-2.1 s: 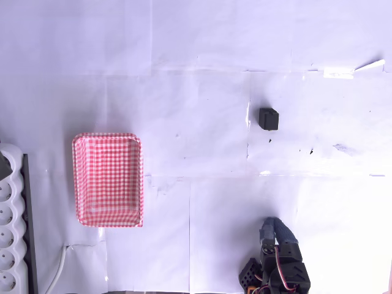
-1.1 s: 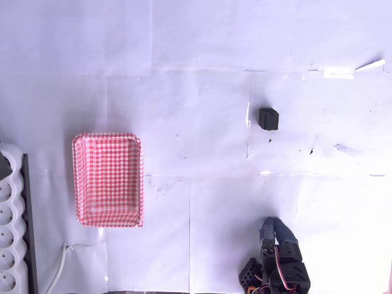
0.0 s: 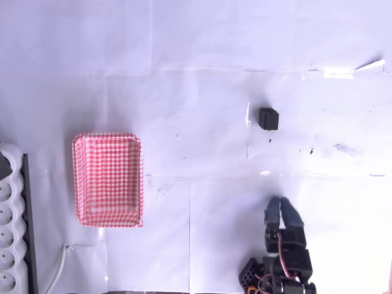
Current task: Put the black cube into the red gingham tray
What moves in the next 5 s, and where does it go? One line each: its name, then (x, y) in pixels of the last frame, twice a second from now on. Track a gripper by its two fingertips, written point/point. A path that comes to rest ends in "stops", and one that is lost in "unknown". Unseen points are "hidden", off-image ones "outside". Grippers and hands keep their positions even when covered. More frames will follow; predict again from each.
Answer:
black cube: (269, 119) (269, 119) (269, 119) (269, 119) (269, 119) (269, 119) (271, 118) (275, 118) (279, 117) (280, 115) (233, 124)
black robot gripper: (276, 197)/(284, 198) (256, 177)/(286, 177) (234, 166)/(284, 154) (231, 160)/(286, 144) (229, 152)/(287, 133) (229, 137)/(289, 118) (237, 126)/(290, 112) (249, 119)/(290, 111) (262, 111)/(289, 110) (266, 106)/(290, 108) (219, 127)/(241, 121)

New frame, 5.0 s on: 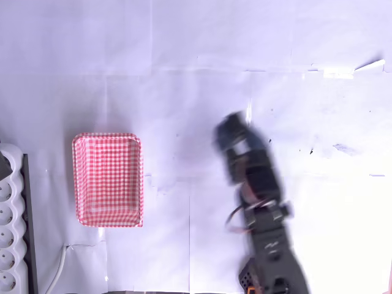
black cube: (233, 124) (136, 209) (107, 194) (107, 185) (113, 178) (118, 171) stops
black robot gripper: (219, 127)/(241, 121) (129, 216)/(149, 204) (102, 198)/(118, 184) (137, 183)/(151, 173) (188, 169)/(200, 164) (231, 161)/(241, 160) (243, 181)/(252, 181) (255, 201)/(263, 201) (265, 217)/(271, 217) stops

